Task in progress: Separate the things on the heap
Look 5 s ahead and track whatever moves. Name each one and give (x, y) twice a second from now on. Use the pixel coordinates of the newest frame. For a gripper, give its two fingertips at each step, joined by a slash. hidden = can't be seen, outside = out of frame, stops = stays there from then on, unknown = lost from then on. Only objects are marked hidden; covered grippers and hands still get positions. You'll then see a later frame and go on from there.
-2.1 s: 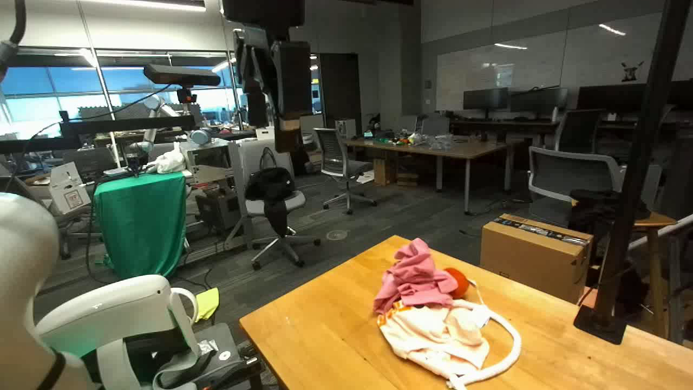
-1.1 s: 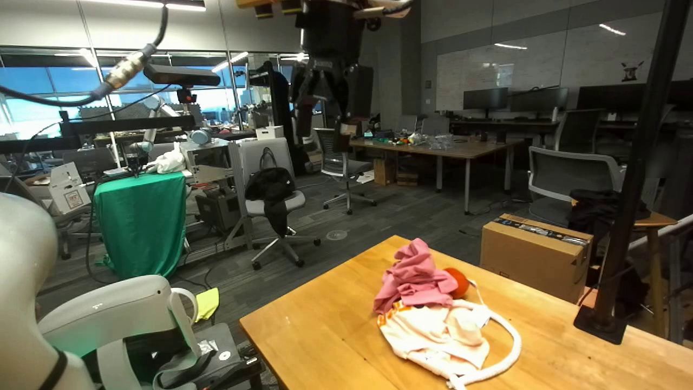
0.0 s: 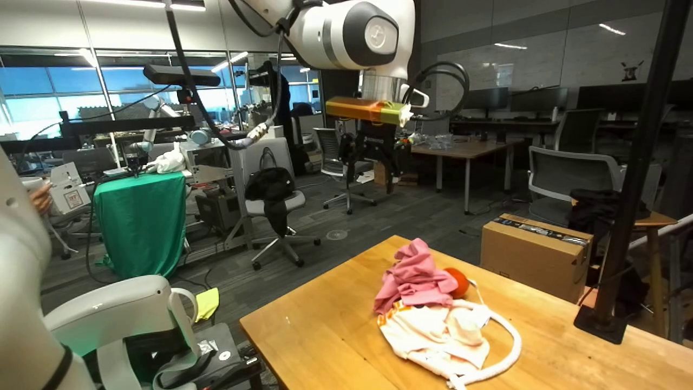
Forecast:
pink cloth: (414, 280) (414, 280) (414, 280) (414, 280) (414, 282) (414, 285) (414, 288) (416, 289) (426, 270) (475, 213) (553, 202)
gripper: (390, 192)/(353, 184) (405, 220)/(369, 214) (426, 245)/(391, 242) (429, 259)/(394, 256) (429, 265)/(395, 260) (433, 276)/(399, 268) (428, 281)/(411, 276) (422, 280)/(417, 278) (437, 253)/(431, 252) (477, 177)/(470, 177) (514, 141)/(506, 143)

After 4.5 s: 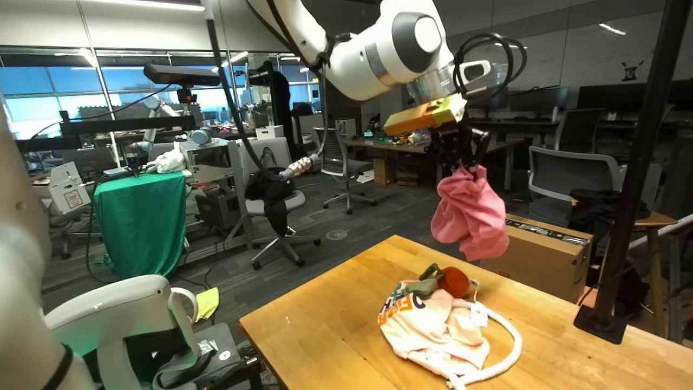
pink cloth: (470, 213) (548, 203) (626, 193) hidden hidden hidden hidden hidden hidden hidden hidden
gripper: (474, 181)/(467, 182) (510, 142)/(502, 144) (649, 131)/(633, 134) outside outside outside outside (554, 226)/(504, 202) (427, 248)/(397, 221) (394, 279)/(370, 249) (393, 305)/(373, 274)

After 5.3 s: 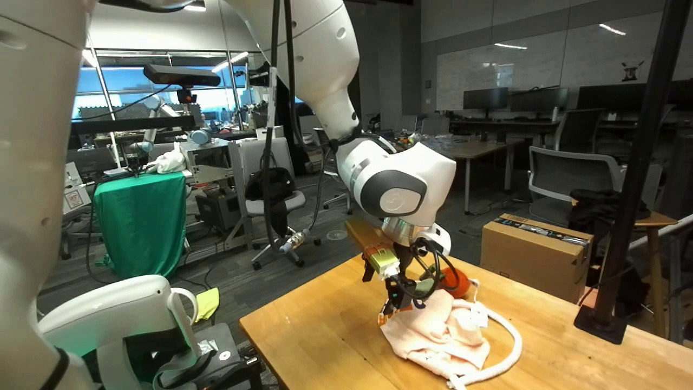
peach printed shirt: (433, 329) (433, 329) (433, 329) (434, 331) (436, 334) (438, 335) (449, 308) (460, 281) (469, 259) (470, 266) (415, 290)
white rope: (476, 348) (476, 348) (476, 348) (478, 348) (481, 349) (483, 349) (479, 336) (475, 323) (470, 313) (465, 317) (438, 331)
plush radish with green leaves: (444, 283) (444, 283) (444, 283) (444, 283) (444, 283) (444, 283) (442, 277) (439, 271) (436, 267) (429, 275) (429, 275)
gripper: (387, 312)/(367, 282) (396, 320)/(372, 295) (410, 329)/(387, 303) (417, 346)/(395, 319) (416, 349)/(395, 323) (412, 342)/(403, 331) (410, 315)/(407, 311) (427, 268)/(423, 264) (443, 243)/(438, 240) (441, 252)/(436, 248) (399, 281)/(394, 278)

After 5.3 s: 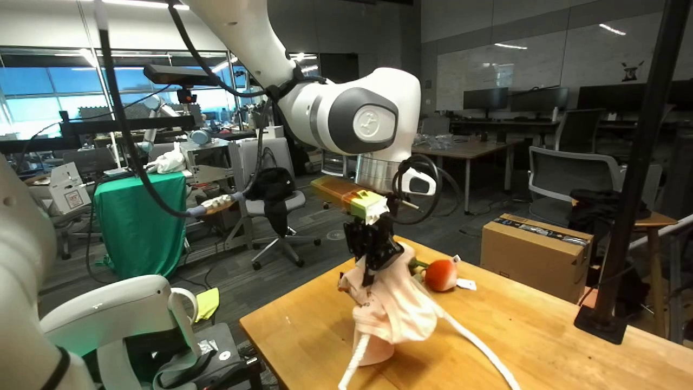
peach printed shirt: (387, 302) (358, 314) (355, 317) (352, 329) (351, 338) stops
white rope: (423, 339) (410, 336) (409, 338) (411, 342) stops
gripper: (367, 284)/(362, 280) (337, 294)/(332, 290) (336, 298)/(330, 294) (349, 299)/(327, 284) (375, 296)/(341, 275) (432, 281)/(395, 264) (463, 274)/(422, 261) (474, 286)/(427, 271) (476, 317)/(427, 298) (470, 330)/(425, 312) (486, 354)/(439, 334)

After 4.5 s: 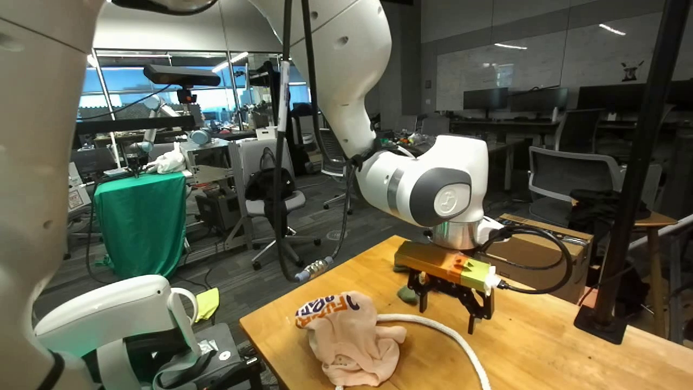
gripper: (470, 329)/(425, 311) (484, 353)/(437, 333) (518, 364)/(465, 341) (518, 385)/(462, 358) outside/(454, 364) outside/(450, 367) outside/(449, 373) outside/(454, 376) outside/(473, 385) outside/(481, 389) (496, 369)/(490, 367)

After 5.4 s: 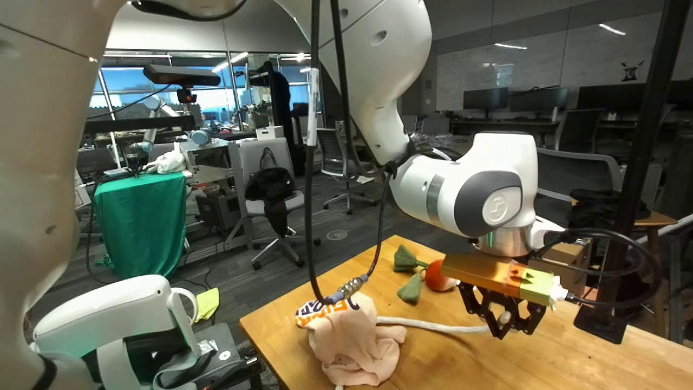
peach printed shirt: (351, 338) (351, 338) (365, 343) (380, 348) stops
white rope: (430, 336) (435, 333) (464, 336) (495, 338) (536, 330) (575, 347) (585, 352) (604, 361) (625, 373) (639, 381) (639, 381)
gripper: (502, 338)/(496, 336) (512, 328)/(505, 326) (579, 323)/(571, 320) (623, 302)/(615, 298) (653, 269)/(645, 266) outside outside outside outside outside outside

